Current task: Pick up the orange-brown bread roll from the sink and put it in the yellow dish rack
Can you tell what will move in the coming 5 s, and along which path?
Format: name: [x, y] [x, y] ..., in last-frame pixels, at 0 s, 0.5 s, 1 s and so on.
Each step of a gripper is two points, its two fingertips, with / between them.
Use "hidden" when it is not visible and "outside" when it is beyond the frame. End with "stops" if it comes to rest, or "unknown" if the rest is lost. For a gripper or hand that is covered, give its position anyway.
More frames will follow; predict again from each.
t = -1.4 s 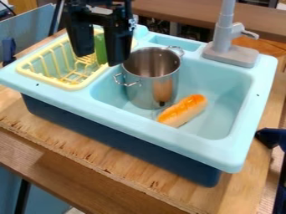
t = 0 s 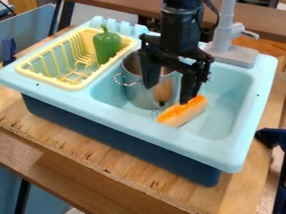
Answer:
orange-brown bread roll: [183, 111] [183, 111] [183, 111] [187, 112] [195, 94] [162, 42] [69, 12] [30, 11] [36, 21] [49, 25] [62, 27]
black robot gripper: [150, 87]/[185, 103] [148, 105]/[182, 118] [155, 120]/[190, 133] [164, 123]/[190, 133] [165, 109]/[191, 119] [125, 62]/[153, 73] [40, 27]/[69, 35] [6, 26]/[33, 30] [15, 38]/[38, 38] [29, 41]/[53, 41] [43, 44]/[65, 44]

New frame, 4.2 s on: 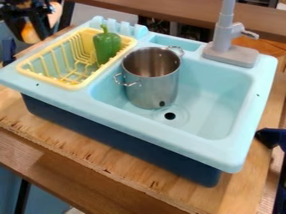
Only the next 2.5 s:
orange-brown bread roll: [41, 23] [54, 26] [67, 29] [80, 32] [78, 45] [74, 62]
black robot gripper: [21, 40]/[45, 39] [35, 42]/[58, 42] [48, 44]/[70, 45] [62, 46]/[82, 48] [58, 42]/[83, 42] [51, 36]/[80, 35]

